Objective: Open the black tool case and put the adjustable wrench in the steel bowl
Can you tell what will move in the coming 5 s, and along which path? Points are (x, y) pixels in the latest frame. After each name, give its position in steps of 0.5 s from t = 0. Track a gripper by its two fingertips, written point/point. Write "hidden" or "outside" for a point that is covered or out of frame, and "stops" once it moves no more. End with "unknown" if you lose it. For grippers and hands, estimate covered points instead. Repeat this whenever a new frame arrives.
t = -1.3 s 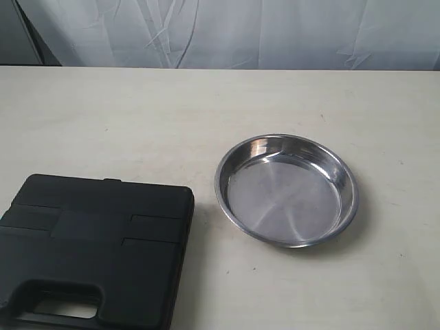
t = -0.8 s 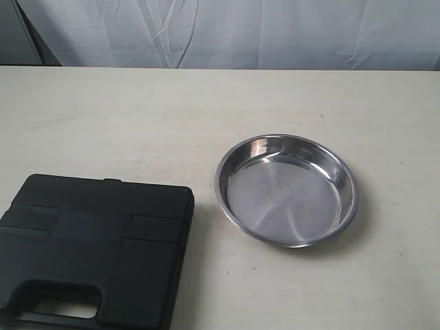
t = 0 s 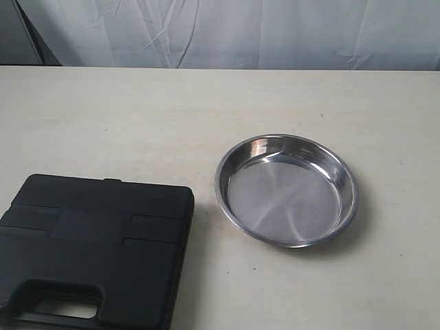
robot's right gripper: outside outside outside outside (161, 45)/(161, 45) (229, 44)/(229, 44) (217, 167)/(217, 167) (100, 271)/(107, 235) outside/(55, 290) outside/(56, 299) outside/(60, 318)

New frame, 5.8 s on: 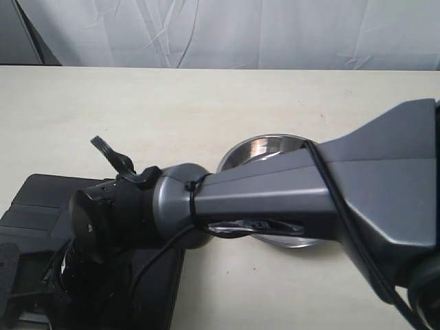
black tool case: (88, 253) (88, 253) (88, 253) (88, 253) (88, 253) (86, 251) (81, 237) (81, 228) (81, 218) (84, 199) (100, 175)
robot's right gripper: outside/(61, 316) outside/(61, 316) outside/(61, 316) outside/(61, 316) outside/(60, 317) outside/(62, 314) (70, 297)/(72, 280) (64, 275)/(66, 258) (56, 231)/(59, 214) (56, 170)/(58, 157) (78, 106)/(80, 95)

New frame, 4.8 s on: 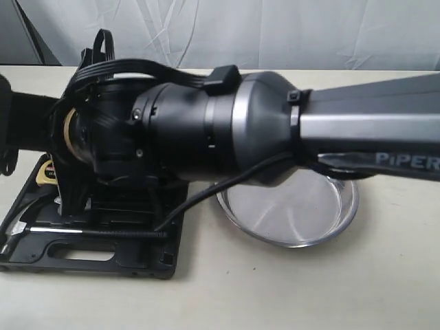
black tool case: (93, 186) (108, 164) (120, 152) (130, 146) (137, 143) (144, 163) (146, 171) stops
adjustable wrench with black handle: (112, 206) (126, 194) (133, 191) (140, 189) (143, 188) stops
round steel bowl: (287, 190) (287, 190) (287, 190) (289, 192) (291, 193) (294, 194) stops
robot's right gripper: (64, 137)/(65, 125) (97, 80)/(100, 70) (114, 59)/(117, 49) (139, 45)/(143, 36) (150, 67)/(164, 34) (176, 24)/outside (191, 74)/(191, 73) (161, 191)/(162, 191) (69, 168)/(69, 167) (134, 68)/(134, 68) (203, 131)/(203, 131)

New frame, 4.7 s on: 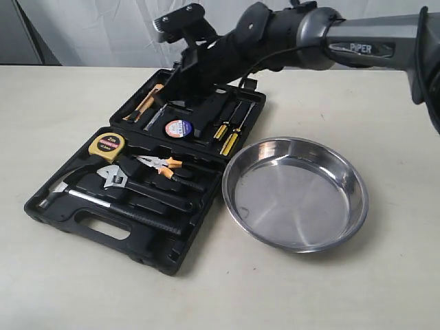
adjustable wrench with black handle: (144, 189) (144, 189) (144, 189) (144, 189) (144, 189) (144, 189) (143, 188) (139, 183) (134, 176) (129, 169) (164, 131)
robot's right gripper: (173, 89)/(173, 89) (202, 163)/(203, 163) (133, 217)/(133, 217) (119, 171)/(127, 159) (119, 176)/(132, 155) (125, 187)/(137, 166) (129, 197)/(140, 177) (129, 193)/(136, 180) (126, 185)/(134, 173) (117, 171)/(125, 159) (150, 132)/(160, 122)

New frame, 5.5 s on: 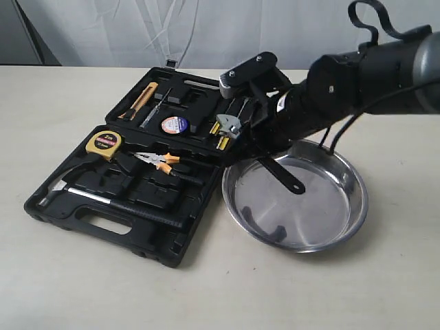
adjustable wrench with black handle: (259, 153) (296, 170) (304, 179) (303, 196) (298, 199) stops
robot's right gripper: (241, 148)/(252, 140) (278, 161)/(290, 155) (287, 170)/(299, 164) (287, 186)/(299, 181) (292, 169)/(294, 168) (328, 171)/(329, 171) (377, 106)/(377, 106) outside outside outside outside

